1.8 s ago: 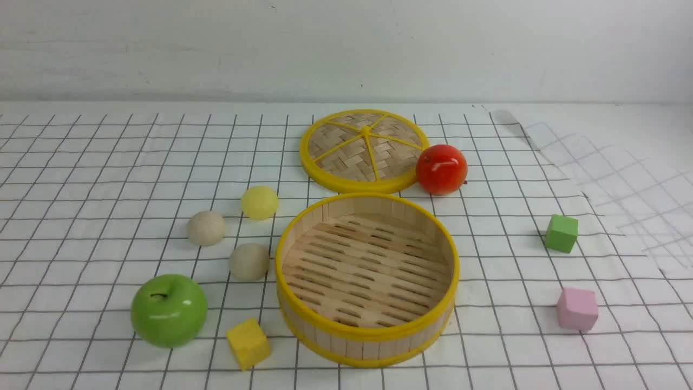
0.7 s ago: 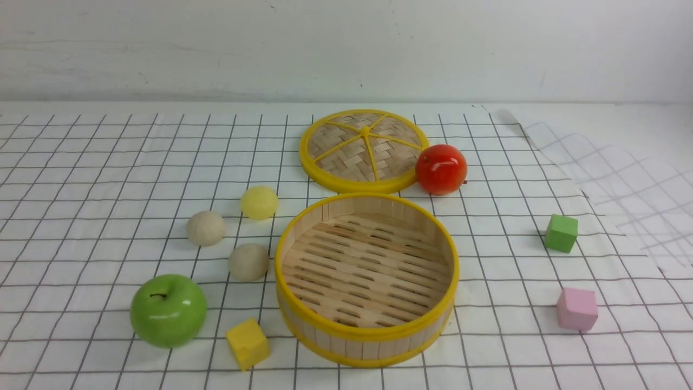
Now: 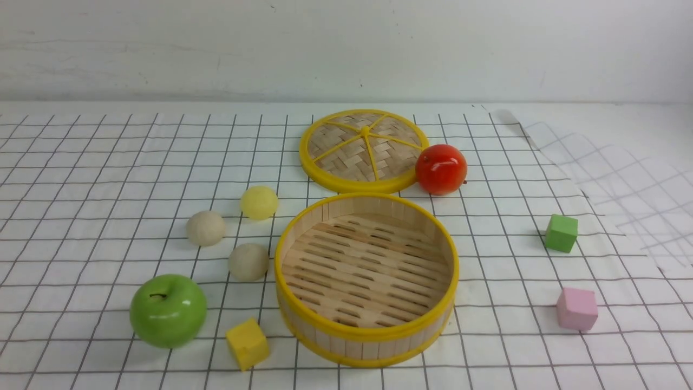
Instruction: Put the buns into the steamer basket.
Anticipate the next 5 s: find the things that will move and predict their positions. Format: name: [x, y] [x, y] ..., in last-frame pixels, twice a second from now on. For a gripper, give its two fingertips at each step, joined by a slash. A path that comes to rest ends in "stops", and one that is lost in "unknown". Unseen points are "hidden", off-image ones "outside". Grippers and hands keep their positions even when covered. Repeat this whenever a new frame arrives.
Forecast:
white bun: [206, 229] [206, 229] [206, 229] [206, 229] [206, 229] [206, 229] [283, 225] [359, 224] [353, 236] [361, 241] [362, 241]
robot's left gripper: outside outside [129, 212]/[140, 208] [192, 189]/[205, 184] [202, 214]/[220, 209] [209, 221]/[216, 219] [240, 167]/[240, 167] [367, 219]/[370, 219] [295, 173]/[333, 173] [237, 173]/[267, 166] [257, 184]/[282, 179]

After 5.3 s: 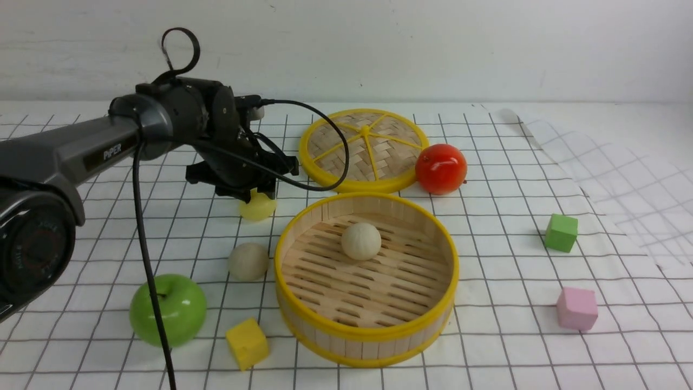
yellow bun: [257, 204] [296, 214] [336, 224] [335, 271] [340, 272] stops
robot's left gripper: [258, 192]/[280, 188] [263, 182]/[264, 182] [345, 200]/[346, 200] [343, 258]/[349, 258] [303, 203]/[345, 206] [215, 224]/[257, 223] [240, 238]/[273, 236] [252, 240]/[260, 240] [257, 247]/[257, 247] [253, 230]/[253, 230] [245, 247]/[269, 245]

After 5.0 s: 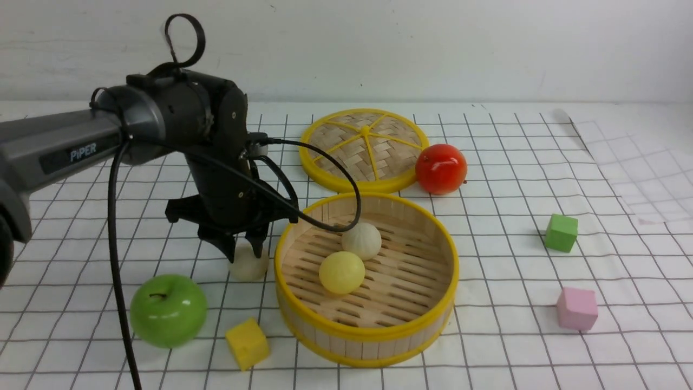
white bun: [248, 261] [249, 259] [301, 225] [404, 287] [409, 293] stops
robot's left gripper: [245, 247]/[269, 245] [259, 245]/[260, 245] [310, 188]/[310, 188] [409, 270]/[415, 270] [367, 197]/[411, 197] [113, 80]/[133, 78] [26, 354]/[26, 354] [45, 378]/[45, 378] outside outside outside

